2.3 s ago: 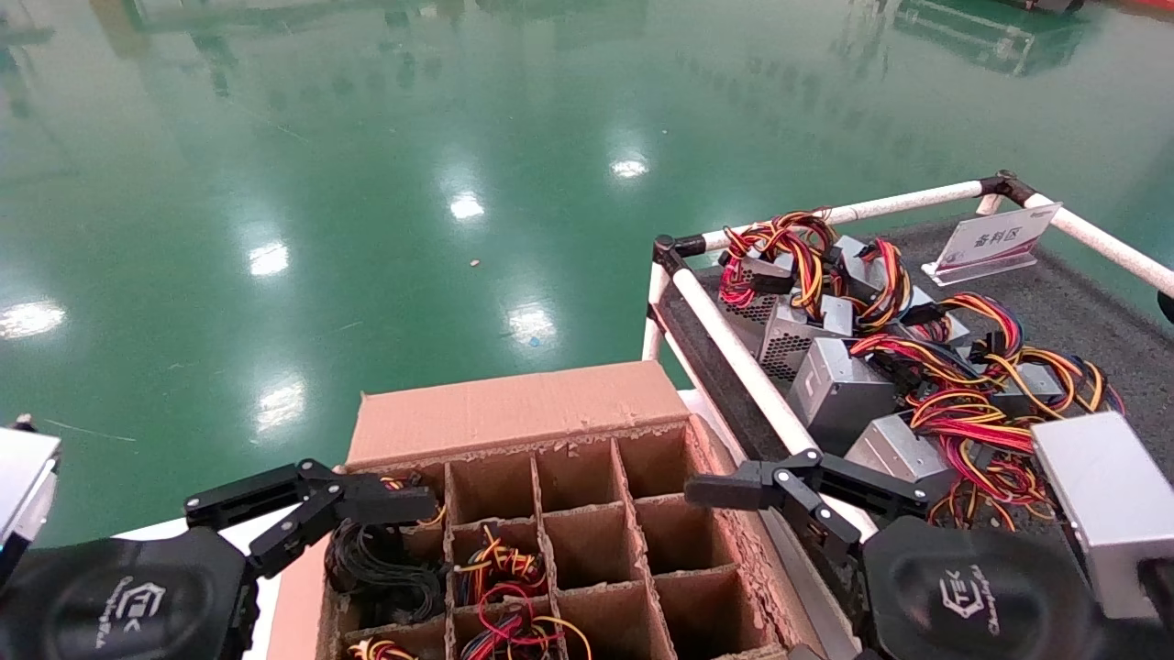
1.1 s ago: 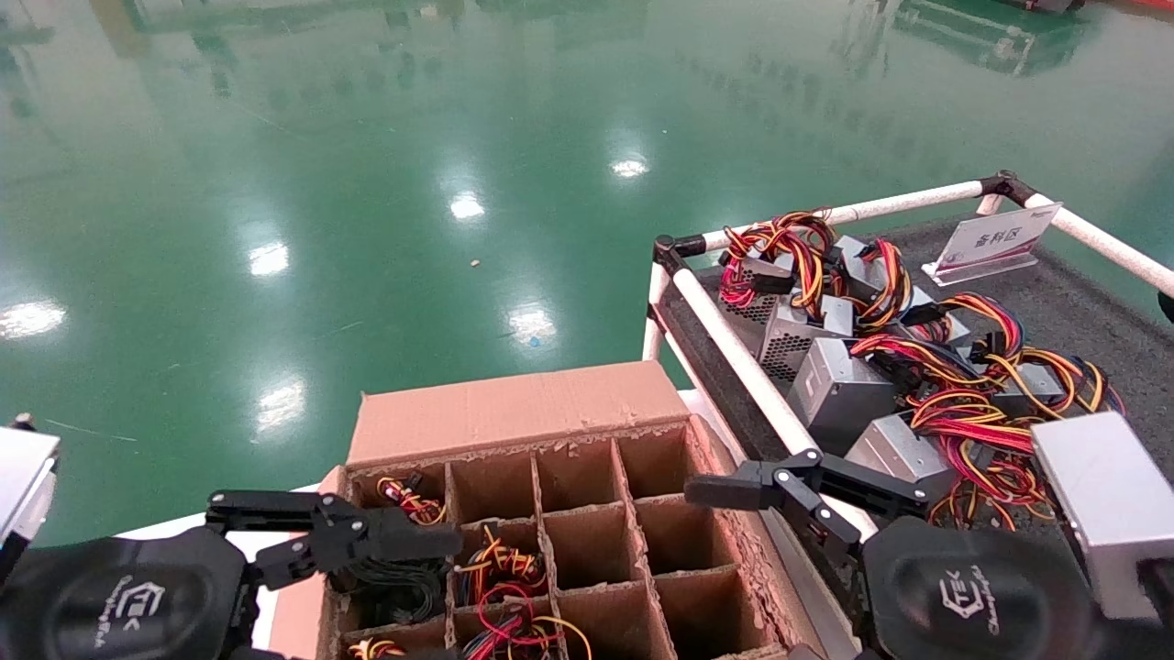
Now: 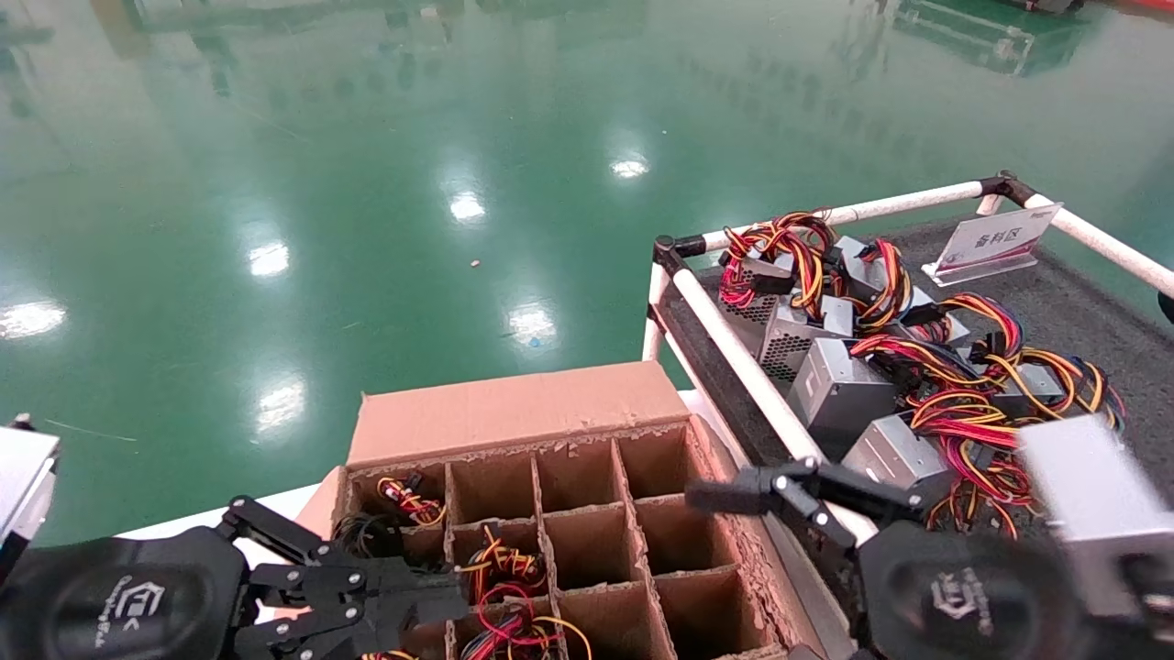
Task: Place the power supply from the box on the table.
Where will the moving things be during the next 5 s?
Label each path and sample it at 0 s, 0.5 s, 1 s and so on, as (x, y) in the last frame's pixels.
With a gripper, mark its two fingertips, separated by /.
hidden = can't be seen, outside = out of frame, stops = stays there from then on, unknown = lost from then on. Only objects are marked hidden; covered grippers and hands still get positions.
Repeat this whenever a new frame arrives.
grey power supply with coloured cables: (508, 642) (508, 642) (508, 642) (508, 642) (508, 642) (508, 644) (507, 647) (513, 629) (539, 519) (675, 318) (819, 165)
robot's left gripper: (345, 623)/(346, 612) (343, 636)/(345, 600) outside/(340, 571) outside/(325, 543) outside/(319, 535) stops
robot's right gripper: (675, 648)/(690, 503) outside/(680, 586) outside/(593, 581) outside/(534, 564) outside/(525, 579) outside/(509, 609) (497, 632)/(502, 613) (506, 552)/(508, 547) (548, 378)/(551, 375) (723, 121)/(725, 121) outside

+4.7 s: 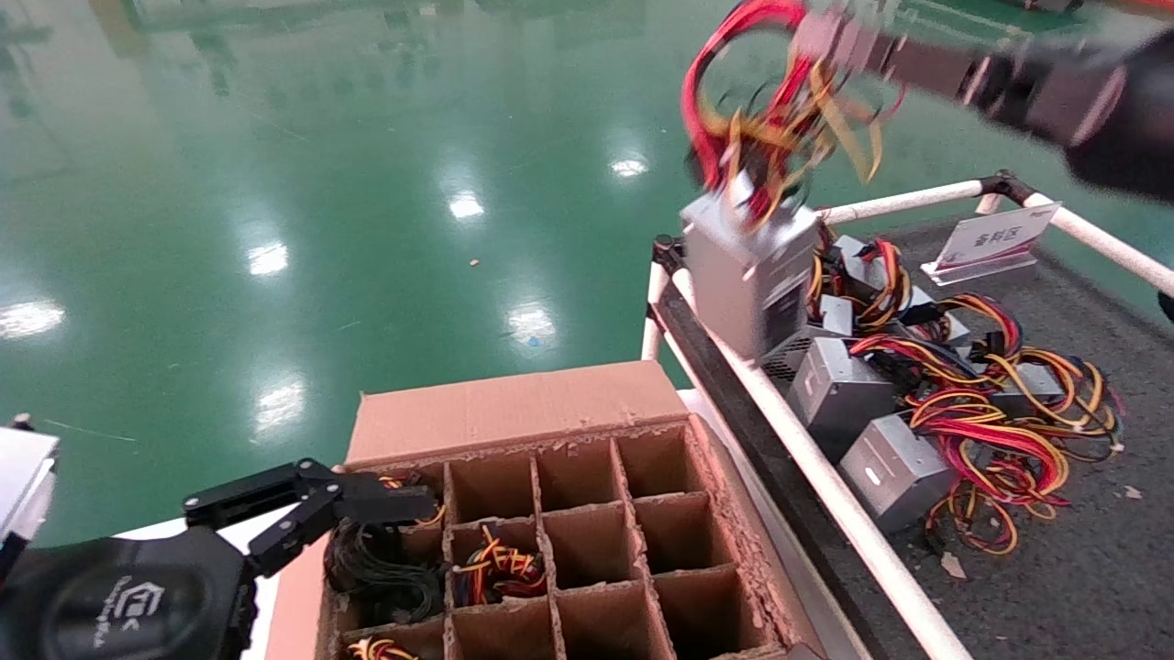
grey power supply with coloured cables: (758, 224) (860, 126) (1039, 139) (1033, 203) (981, 233) (915, 251) (908, 266) stops
robot's right gripper: (808, 41)/(811, 41) outside outside (1148, 71)/(1152, 72) (1051, 135)/(1055, 136) (976, 172)/(979, 173) (939, 215)/(943, 215) (941, 206)/(950, 208) (937, 214)/(973, 219) (951, 225)/(1011, 234) (937, 193)/(1005, 199)

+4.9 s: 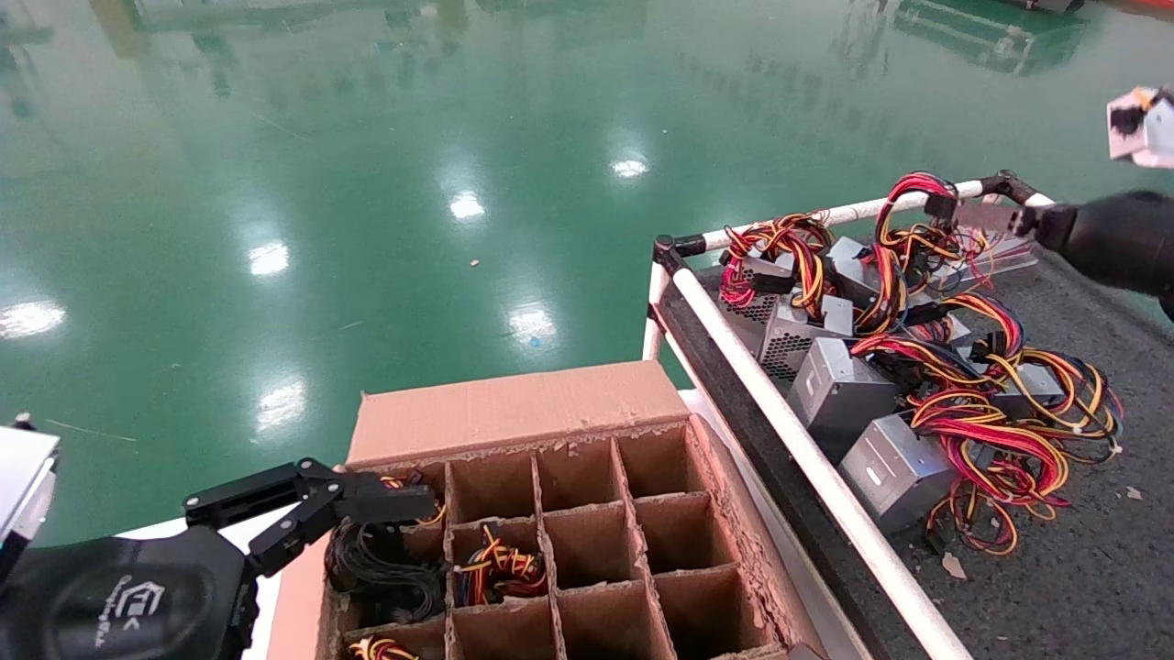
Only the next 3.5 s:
robot's right gripper: (942, 203)/(1010, 212) (925, 155)/(992, 155) (897, 150)/(959, 137) (823, 214)/(875, 177) (720, 423)/(751, 333) outside/(677, 524) (674, 658)/(686, 497) (677, 641)/(689, 485)

